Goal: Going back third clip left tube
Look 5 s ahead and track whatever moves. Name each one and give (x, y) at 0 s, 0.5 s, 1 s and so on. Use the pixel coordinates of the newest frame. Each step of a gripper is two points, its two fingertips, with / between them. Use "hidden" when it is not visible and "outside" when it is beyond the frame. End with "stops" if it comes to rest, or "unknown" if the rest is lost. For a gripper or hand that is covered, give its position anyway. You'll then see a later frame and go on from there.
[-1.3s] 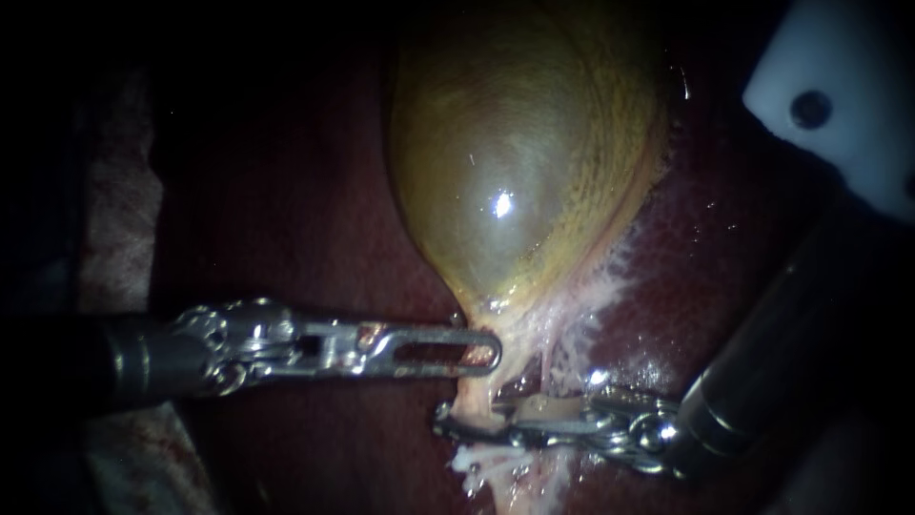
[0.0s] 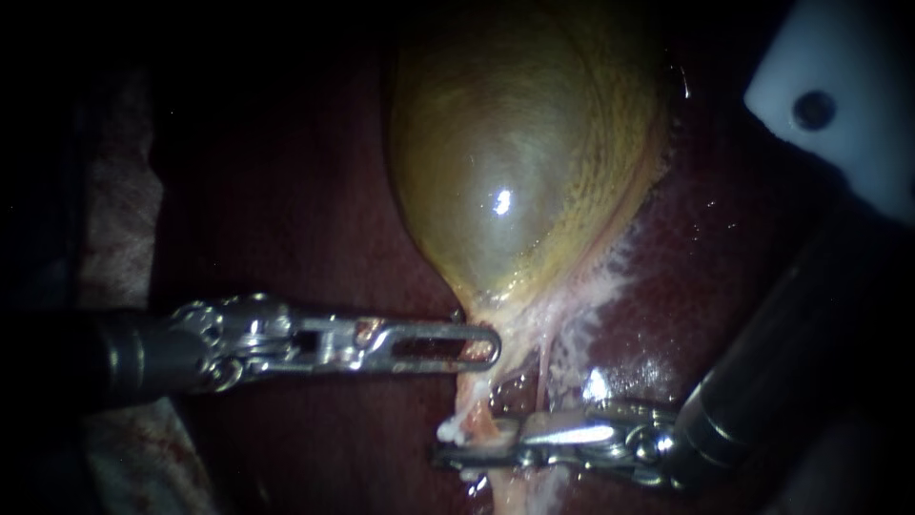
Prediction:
pale pink cystic duct: (488, 416) (488, 416) (488, 416) (490, 416) (490, 416) (490, 416) (490, 416) (490, 416) (490, 416) (495, 416) (517, 417)
white surgical clip: (475, 435) (475, 433) (473, 425) (475, 408) (477, 409) (478, 409) (478, 409) (478, 409) (478, 408) (482, 407) (507, 404)
white surgical clip: (488, 448) (488, 445) (488, 443) (490, 443) (492, 445) (492, 446) (492, 446) (493, 445) (493, 445) (497, 445) (511, 445)
left gripper: (500, 345)/(493, 349) (500, 345)/(493, 349) (500, 343)/(493, 348) (502, 343)/(495, 348) (502, 343)/(495, 348) (500, 344)/(492, 349) (499, 345)/(492, 349) (499, 344)/(492, 348) (499, 342)/(492, 346) (505, 345)/(498, 350) (535, 346)/(526, 351)
right gripper: (440, 439)/(433, 459) (445, 436)/(432, 468) (457, 422)/(436, 469) (475, 403)/(448, 459) (491, 400)/(455, 462) (503, 395)/(470, 457) (534, 382)/(508, 445) (589, 355)/(572, 427) (628, 334)/(613, 414) stops

